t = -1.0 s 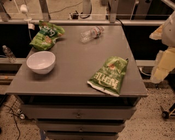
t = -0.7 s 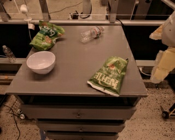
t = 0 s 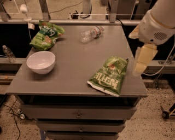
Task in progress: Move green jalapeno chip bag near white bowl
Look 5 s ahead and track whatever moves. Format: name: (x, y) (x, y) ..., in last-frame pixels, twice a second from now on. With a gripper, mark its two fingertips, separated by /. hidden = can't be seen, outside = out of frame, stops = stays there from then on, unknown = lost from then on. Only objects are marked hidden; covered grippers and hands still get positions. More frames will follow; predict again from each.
green Kettle jalapeno chip bag: (109, 76) (109, 76) (109, 76) (109, 76) (109, 71) (102, 66) (101, 64) (88, 67) (76, 68) (72, 68) (69, 67)
robot gripper: (136, 75)/(130, 36) (126, 74)/(120, 40) (121, 75)/(115, 45) (116, 70)/(113, 56) (112, 62)/(111, 57) (108, 55)/(107, 50) (108, 53)/(107, 49) (91, 55)/(89, 51) (77, 56)/(75, 52) (71, 56)/(69, 52) (69, 55)/(67, 51)

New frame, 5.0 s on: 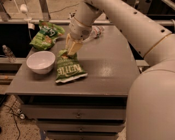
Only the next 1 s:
robot gripper: (69, 55)/(67, 51) (71, 57)/(65, 48) (78, 64)/(61, 38)

